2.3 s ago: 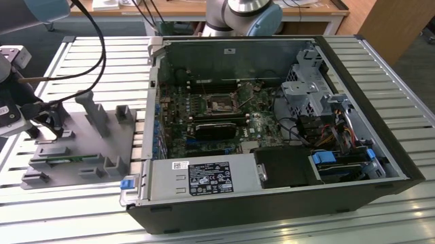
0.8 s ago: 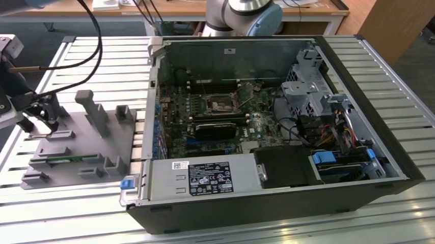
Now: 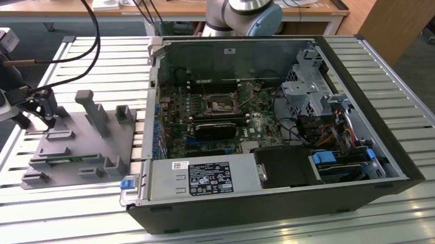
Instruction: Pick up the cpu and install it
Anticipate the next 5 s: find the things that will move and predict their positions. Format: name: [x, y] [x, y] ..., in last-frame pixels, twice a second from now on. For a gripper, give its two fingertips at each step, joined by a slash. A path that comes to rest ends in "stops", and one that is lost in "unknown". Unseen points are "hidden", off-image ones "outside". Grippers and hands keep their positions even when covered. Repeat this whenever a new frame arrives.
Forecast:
silver square CPU: [37, 126] [36, 124] [34, 122] [33, 121] [31, 119] [29, 117] [28, 116] [26, 114] [24, 112] [23, 110] [21, 108]
gripper: [53, 131]/[30, 132] [51, 129]/[29, 130] [50, 127]/[27, 128] [48, 126]/[25, 127] [47, 124]/[23, 125] [45, 122]/[22, 123] [44, 121]/[20, 122] [43, 119]/[19, 120] [41, 118]/[17, 119] [40, 116]/[16, 117] [39, 115]/[14, 116]

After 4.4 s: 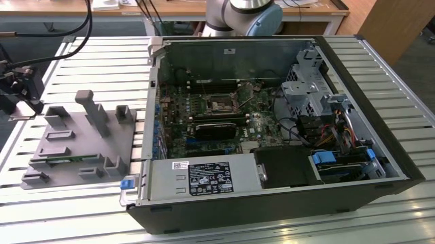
silver square CPU: [23, 110] [22, 109] [20, 107] [18, 105] [16, 103] [14, 101] [13, 100] [11, 97] [8, 95] [4, 90] [1, 85]
gripper: [40, 117]/[16, 118] [39, 115]/[15, 116] [38, 114]/[13, 114] [36, 112]/[11, 113] [35, 110]/[10, 111] [34, 108]/[8, 109] [32, 107]/[7, 108] [31, 105]/[5, 106] [28, 102]/[2, 103] [26, 99]/outside [22, 94]/outside

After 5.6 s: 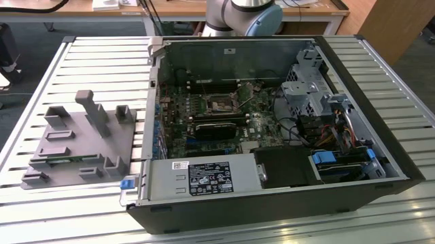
silver square CPU: [0, 81] [0, 78] [0, 76] hidden hidden [0, 67] [0, 66] [0, 65] stops
gripper: [17, 89]/outside [14, 84]/outside [10, 80]/outside [6, 76]/outside [6, 74]/outside [10, 74]/outside [13, 73]/outside [15, 73]/outside [17, 72]/outside stops

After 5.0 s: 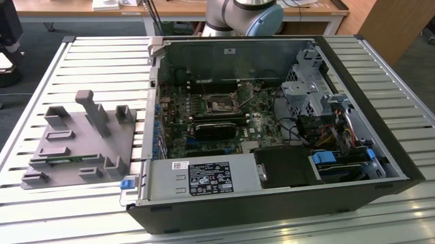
silver square CPU: [0, 62] [1, 62] [2, 61] [3, 61] [5, 60] [7, 59] [8, 59] [11, 59] [14, 58] [16, 58] [18, 58]
gripper: [20, 71]/outside [21, 71]/outside [23, 70]/outside [24, 69]/outside [26, 69]/outside [27, 68]/outside [28, 68]/outside [31, 67]/[1, 68] [34, 67]/[4, 68] [36, 67]/[6, 67] [38, 67]/[8, 67]

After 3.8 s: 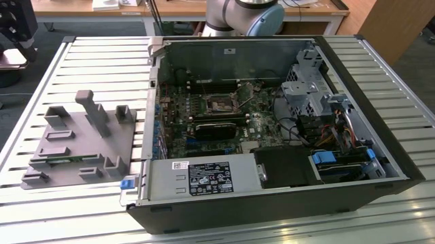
silver square CPU: [13, 58] [15, 58] [18, 58] [20, 58] [22, 58] [26, 57] [29, 57] [33, 57] [36, 57] [39, 57] [42, 57]
gripper: [34, 67]/[4, 68] [35, 67]/[5, 67] [37, 67]/[7, 67] [40, 67]/[10, 67] [43, 66]/[13, 67] [46, 66]/[16, 67] [49, 66]/[19, 66] [52, 66]/[23, 66] [56, 66]/[26, 66] [59, 65]/[30, 66] [62, 65]/[33, 66]

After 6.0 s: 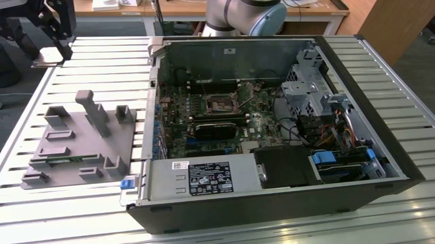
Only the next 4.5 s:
silver square CPU: [49, 56] [53, 56] [56, 56] [60, 56] [63, 56] [67, 56] [70, 56] [73, 56] [77, 56] [79, 56]
gripper: [69, 65]/[40, 65] [72, 65]/[43, 65] [75, 65]/[46, 65] [78, 64]/[50, 65] [82, 64]/[53, 65] [85, 64]/[57, 65] [88, 64]/[60, 65] [92, 64]/[63, 64] [95, 64]/[66, 64] [99, 64]/[70, 64]

